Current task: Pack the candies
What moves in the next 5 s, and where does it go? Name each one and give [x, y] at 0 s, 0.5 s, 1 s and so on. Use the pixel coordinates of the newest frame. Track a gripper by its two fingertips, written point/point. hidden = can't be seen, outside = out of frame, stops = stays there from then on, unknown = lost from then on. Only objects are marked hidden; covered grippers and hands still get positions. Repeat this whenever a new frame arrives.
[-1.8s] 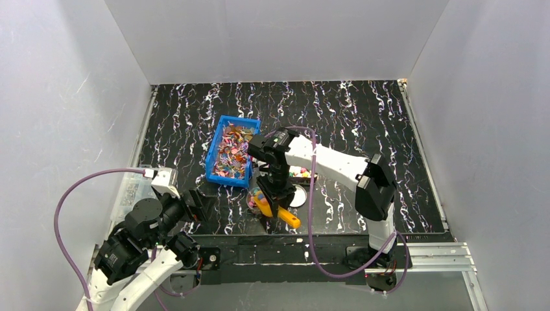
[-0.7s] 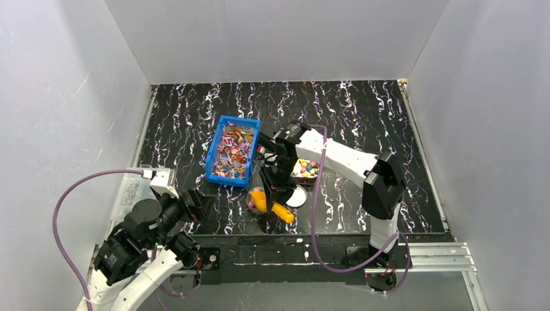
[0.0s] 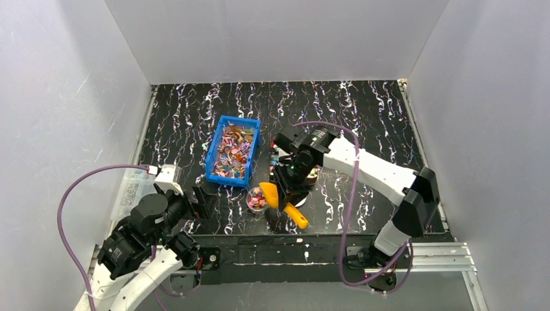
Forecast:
yellow plastic scoop: [283, 205] [306, 181] [333, 169] [342, 166] [351, 163] stops
robot's right gripper: [280, 210]/[287, 209] [304, 188]/[312, 186] [330, 170]/[338, 168] [347, 168]/[354, 168] [349, 168]/[356, 169] [342, 160]/[357, 161] [306, 174]/[320, 172] [277, 192]/[288, 188] [268, 194]/[277, 189] [267, 198]/[274, 194] [271, 195]/[271, 195]

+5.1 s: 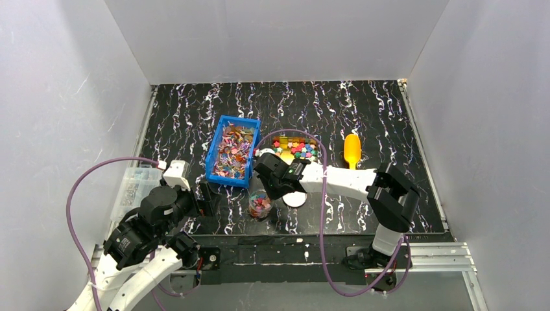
round silver jar lid: [294, 196] [294, 196] [294, 196] hidden hidden hidden [295, 199] [287, 200] [274, 212] [262, 226] [256, 232]
robot's left gripper: [197, 190]/[222, 195] [197, 190]/[222, 195] [197, 190]/[222, 195] [198, 190]/[223, 196] [199, 190]/[223, 196] [199, 190]/[223, 196] [203, 190]/[226, 198] [223, 191]/[240, 209] [238, 197]/[242, 228] [247, 216]/[241, 245] [250, 222]/[244, 240]
robot's right gripper: [271, 195]/[271, 195] [269, 198]/[275, 195] [275, 191]/[285, 186] [287, 200]/[298, 195] [282, 204]/[291, 200] [284, 203]/[287, 201] [286, 203]/[286, 203] [282, 202]/[282, 202] [272, 223]/[272, 223] [263, 234]/[263, 234] [259, 234]/[259, 234]

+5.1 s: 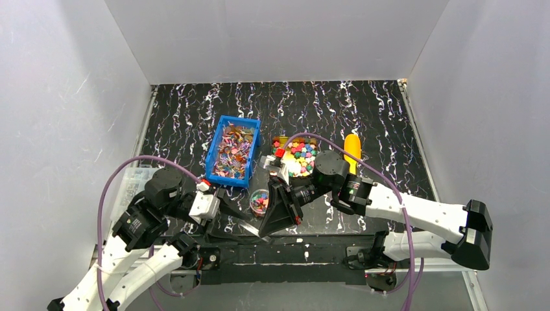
round silver jar lid: [255, 232] [255, 233] [255, 227] [258, 218] [259, 218] [259, 216] [258, 218] [259, 216] [265, 203] stops
robot's left gripper: [249, 223]/[244, 240] [248, 230]/[247, 233] [250, 226]/[249, 229] [250, 220]/[250, 222] [251, 221]/[252, 223] [251, 220]/[251, 222] [251, 221]/[251, 223] [245, 207]/[252, 217] [227, 196]/[244, 204] [231, 198]/[251, 200] [236, 198]/[256, 199]
robot's right gripper: [259, 234]/[259, 234] [261, 236]/[261, 236] [267, 235]/[264, 226] [274, 212]/[278, 201] [273, 214]/[277, 203] [269, 212]/[271, 205] [269, 212]/[270, 209] [268, 210]/[269, 208] [279, 198]/[280, 198] stops

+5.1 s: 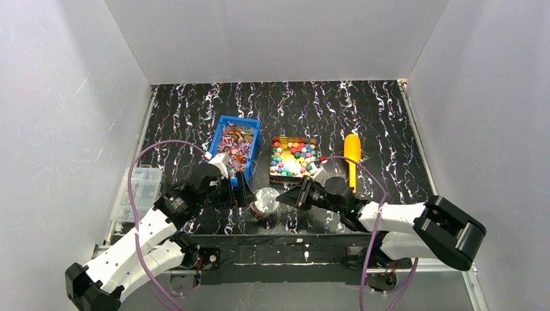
robot's left gripper: [237, 198]/[256, 199] [242, 198]/[257, 198] [245, 199]/[254, 199] [251, 200]/[255, 200] [252, 200]/[256, 200] [252, 201]/[256, 201] [253, 201]/[257, 201] [252, 200]/[258, 200] [253, 199]/[257, 199] [245, 201]/[259, 201] [243, 199]/[261, 202]
robot's right gripper: [277, 197]/[279, 198] [273, 196]/[274, 197] [271, 196]/[272, 197] [271, 196]/[273, 197] [271, 195]/[275, 197] [275, 194]/[281, 196] [272, 197]/[279, 198] [273, 197]/[280, 198] [272, 196]/[279, 197] [273, 195]/[284, 196] [276, 191]/[290, 189]

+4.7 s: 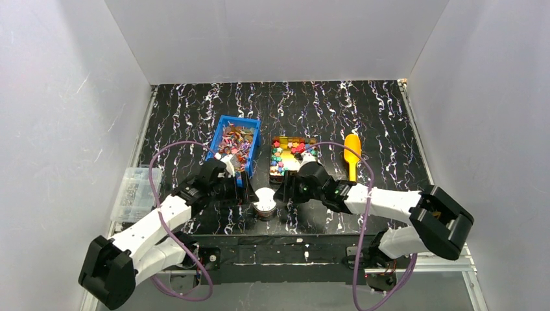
clear jar of candies: [265, 207] [265, 206] [265, 205] [267, 205] [272, 207] [285, 212] [296, 216] [296, 216] [296, 216] [295, 215] [292, 213]
round silver jar lid: [265, 199] [265, 199] [266, 199] [268, 199] [272, 202] [286, 208] [296, 211] [296, 212] [296, 212] [295, 211] [292, 208]
robot's left gripper: [243, 200]/[258, 201] [244, 202]/[261, 207] [246, 217]/[266, 229] [250, 209]/[270, 222] [256, 204]/[275, 219] [270, 203]/[286, 219] [293, 208]/[303, 228] stops
robot's right gripper: [274, 195]/[286, 195] [280, 190]/[294, 187] [290, 188]/[305, 183] [292, 191]/[308, 186] [290, 192]/[306, 186] [292, 194]/[306, 189] [296, 202]/[310, 197] [300, 207]/[311, 203] [301, 206]/[306, 204] [304, 207]/[307, 206] [305, 214]/[307, 214]

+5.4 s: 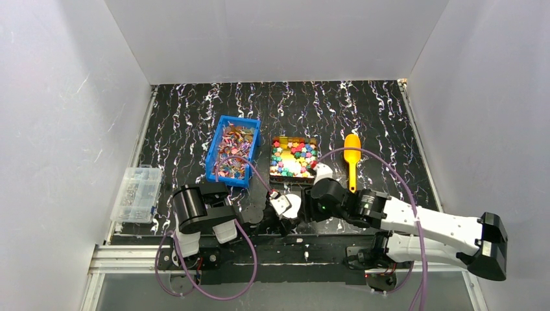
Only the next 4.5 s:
robot's right gripper: [297, 214]/[310, 211] [294, 193]/[303, 189] [290, 190]/[296, 187] [290, 196]/[296, 193] [294, 197]/[297, 195] [301, 208]/[303, 207] [300, 220]/[307, 217] [289, 198]/[299, 193] [288, 191]/[297, 187] [289, 196]/[295, 193]

